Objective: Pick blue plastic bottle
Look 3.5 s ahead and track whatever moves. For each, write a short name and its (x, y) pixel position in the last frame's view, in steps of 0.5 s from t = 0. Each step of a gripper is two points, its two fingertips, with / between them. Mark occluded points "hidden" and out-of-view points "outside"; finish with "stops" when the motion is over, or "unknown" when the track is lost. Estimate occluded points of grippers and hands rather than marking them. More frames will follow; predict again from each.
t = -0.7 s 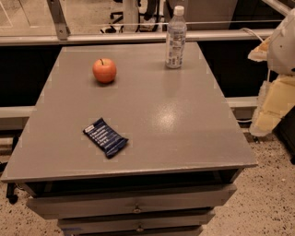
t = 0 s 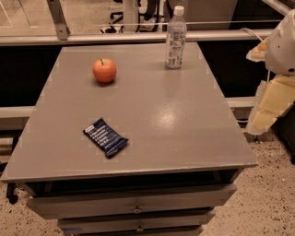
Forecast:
robot gripper with yellow fingers: (251, 131)/(248, 56) (230, 111)/(234, 49) (209, 91)/(221, 41) (191, 72)/(207, 35) (179, 58)/(194, 30) (169, 46)/(181, 27) (166, 44)/(174, 31) (165, 44)/(171, 34)

